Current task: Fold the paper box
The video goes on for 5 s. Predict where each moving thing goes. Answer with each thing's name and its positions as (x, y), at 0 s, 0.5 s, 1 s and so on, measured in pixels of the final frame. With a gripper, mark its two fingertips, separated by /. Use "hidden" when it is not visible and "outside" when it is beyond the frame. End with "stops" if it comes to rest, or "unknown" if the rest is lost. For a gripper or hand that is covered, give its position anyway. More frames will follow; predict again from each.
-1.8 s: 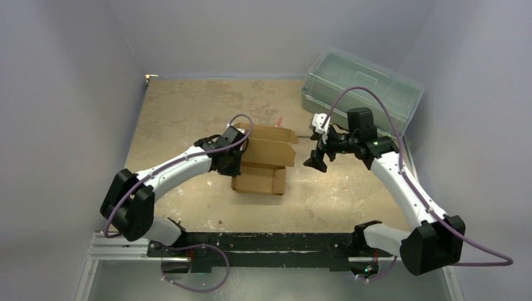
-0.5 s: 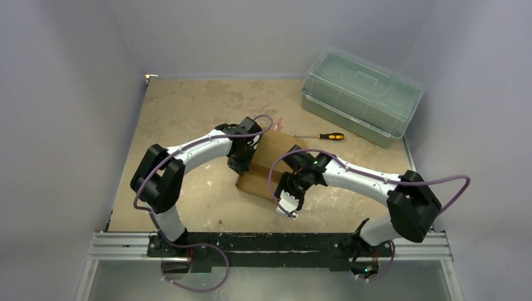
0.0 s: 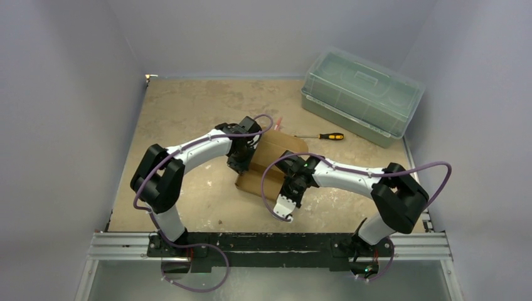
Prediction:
robot's left gripper: (242, 173)/(243, 174) (242, 173)/(244, 173) (241, 173)/(245, 175) (244, 175)/(244, 175) (241, 174)/(245, 176) (240, 168)/(248, 171) (245, 167)/(248, 168) (246, 169)/(247, 170) (239, 163)/(248, 166) (223, 166)/(243, 167) (221, 166)/(241, 165)
robot's right gripper: (286, 194)/(285, 194) (287, 196)/(284, 195) (287, 196)/(285, 195) (287, 197)/(284, 195) (286, 197)/(278, 191) (290, 199)/(280, 193) (290, 197)/(285, 194) (290, 197)/(284, 193) (292, 203)/(276, 188) (294, 167)/(296, 141) (306, 142)/(319, 128)

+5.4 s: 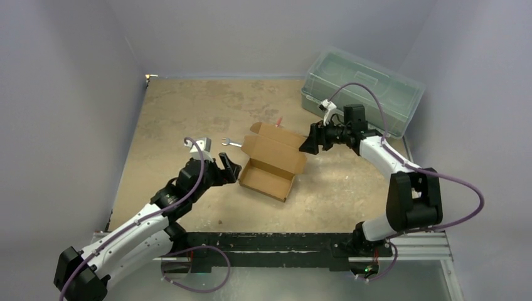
brown cardboard box: (273, 161) (273, 162) (315, 108) (313, 137) (320, 160) (323, 163) stops
robot's left gripper: (221, 168)/(240, 166) (220, 169)/(238, 167) (219, 165)/(239, 165) (232, 163)/(251, 166) (245, 157)/(260, 166) (247, 157)/(262, 167) (232, 158)/(250, 162) (222, 167)/(239, 168) stops
robot's right gripper: (299, 148)/(309, 143) (299, 145)/(299, 145) (341, 110)/(341, 110) (339, 128)/(339, 128) (343, 149)/(344, 149) (347, 144)/(359, 134) (289, 157)/(290, 131) (272, 160)/(275, 146) (274, 159)/(276, 150) (271, 159)/(272, 158) (262, 156)/(262, 156)

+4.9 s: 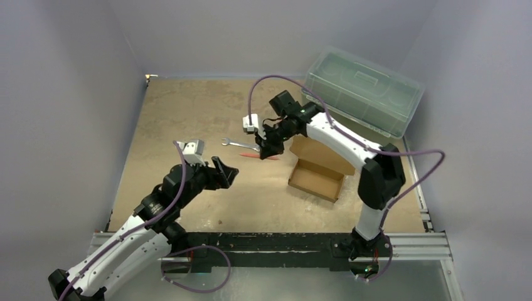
red pen: (259, 156) (294, 160) (314, 168) (316, 171) stops
red pen: hidden (274, 139) (274, 139) (274, 139) (274, 139) hidden hidden (271, 140) (281, 159) (311, 165) (316, 170)
robot's left gripper: (220, 169)/(237, 169) (224, 166)/(243, 167) (240, 159)/(258, 161) (255, 145)/(271, 148) (270, 141)/(275, 142) (271, 143)/(275, 144) (274, 146)/(276, 146) (267, 150)/(268, 150) (275, 173)/(276, 173) (302, 174)/(302, 175) (302, 176)/(303, 177)
robot's right gripper: (261, 157)/(261, 156) (303, 153)/(303, 152) (317, 167)/(317, 166) (318, 171)/(322, 163) (318, 168)/(323, 159) (318, 167)/(323, 158) (317, 167)/(322, 158) (316, 168)/(321, 159) (319, 165)/(324, 156) (326, 156)/(334, 146) (338, 138)/(353, 132)

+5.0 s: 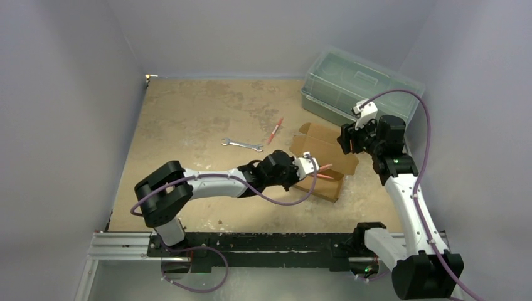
red pen: (317, 170) hidden (318, 189) stops
red pen with white label: (275, 131) (275, 131) (275, 131) (275, 131) (275, 131) (278, 132) (292, 137) (291, 138) hidden hidden hidden
robot's left gripper: (303, 176)/(303, 177) (309, 176)/(310, 181) (298, 152)/(307, 169) (266, 124)/(282, 129) (265, 124)/(280, 129) (265, 120)/(278, 125) (268, 124)/(277, 126) (269, 128)/(278, 130) (282, 135)/(291, 137) (286, 140)/(293, 142) (286, 141)/(289, 142)
robot's right gripper: (339, 138)/(353, 132) (338, 138)/(353, 132) (337, 139)/(352, 133) (331, 145)/(343, 137) (329, 148)/(341, 139) stops

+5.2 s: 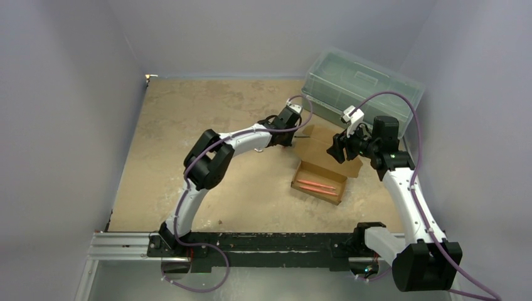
brown cardboard box: (326, 165) (326, 165) (326, 165) (326, 165) (326, 165) (326, 165) (326, 165) (326, 165) (319, 163) (310, 161) (298, 161)
red pen: (317, 184) (317, 184) (317, 184) (317, 184) (318, 184) (319, 185) (319, 185) (319, 185) (313, 184) (305, 184) (295, 183)
red pen: (319, 190) (319, 190) (319, 190) (319, 190) (319, 190) (319, 190) (319, 190) (319, 190) (313, 190) (303, 189) (290, 188)
red pen with white label: hidden (275, 129) (296, 149) (317, 169) (322, 175) (322, 177) (322, 178) (322, 178) (315, 178) (306, 179) (295, 180)
robot's left gripper: (285, 140)/(286, 141) (270, 141)/(272, 141) (279, 158)/(281, 159) (303, 176)/(303, 178) (314, 173)/(314, 180) (298, 147)/(313, 169) (284, 162)/(299, 169) (294, 167)/(304, 172) (294, 171)/(295, 172) (279, 170)/(280, 170) (267, 171)/(269, 172)
robot's right gripper: (327, 150)/(339, 140) (328, 150)/(339, 140) (332, 146)/(345, 137) (361, 126)/(382, 126) (363, 123)/(385, 124) (340, 140)/(362, 130) (331, 150)/(349, 137) stops

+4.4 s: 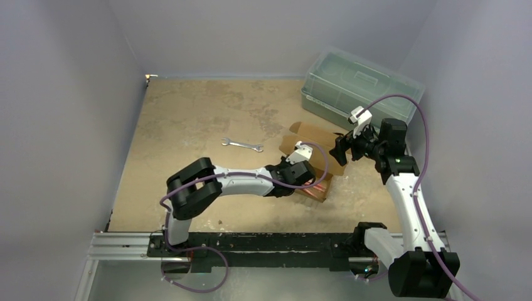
brown cardboard box: (312, 161) (299, 161) stops
red pen: (307, 184) (295, 183) (292, 183) (291, 183) (291, 183) (291, 183) (291, 183) (291, 183) (291, 183) (291, 183) (293, 187)
red pen: (305, 189) (291, 188) (288, 188) (288, 188) (288, 188) (288, 188) (288, 188) (288, 188) (288, 188) (288, 189) (292, 193)
red pen with white label: (308, 179) (295, 180) stops
robot's left gripper: (283, 170)/(284, 170) (269, 170)/(271, 171) (262, 168)/(270, 171) (257, 167)/(267, 170) (263, 168)/(274, 171) (249, 177)/(265, 180) (242, 160)/(257, 161) (255, 142)/(266, 143) (262, 145)/(269, 147) (265, 146)/(265, 147) (264, 154)/(264, 154)
robot's right gripper: (330, 151)/(349, 137) (330, 151)/(348, 137) (330, 151)/(348, 137) (329, 151)/(347, 137) (328, 155)/(345, 140) (323, 156)/(333, 135) (323, 155)/(334, 138) (323, 155)/(334, 140) (322, 156)/(333, 142) (326, 154)/(336, 143) (333, 154)/(337, 151)

